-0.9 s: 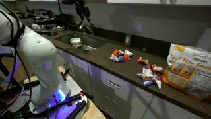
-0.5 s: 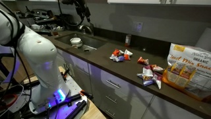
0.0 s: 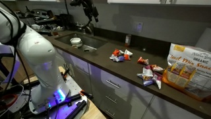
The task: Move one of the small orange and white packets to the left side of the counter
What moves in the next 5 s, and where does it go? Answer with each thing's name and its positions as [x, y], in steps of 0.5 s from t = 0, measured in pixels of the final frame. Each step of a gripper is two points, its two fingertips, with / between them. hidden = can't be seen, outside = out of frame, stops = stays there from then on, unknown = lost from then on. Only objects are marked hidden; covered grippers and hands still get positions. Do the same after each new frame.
black robot gripper: [97, 22]/[91, 21] [113, 27]/[106, 27] [122, 36]/[116, 36] [131, 44]/[125, 45] [139, 52]/[133, 53] [141, 54]/[135, 56] [143, 57]/[137, 58] [145, 57]/[139, 59] [148, 57]/[141, 60] [146, 58]/[142, 60] [145, 59]/[142, 60]

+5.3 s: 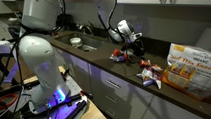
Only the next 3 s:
small orange and white packet: [145, 63] [134, 56] [124, 49] [113, 43] [106, 42] [102, 51] [105, 54]
black robot gripper: [144, 59]/[143, 60] [135, 52]/[133, 52] [125, 45]/[123, 45] [115, 38]/[114, 38] [108, 36]/[106, 35] [105, 37]/[101, 35] [107, 37]/[104, 35]

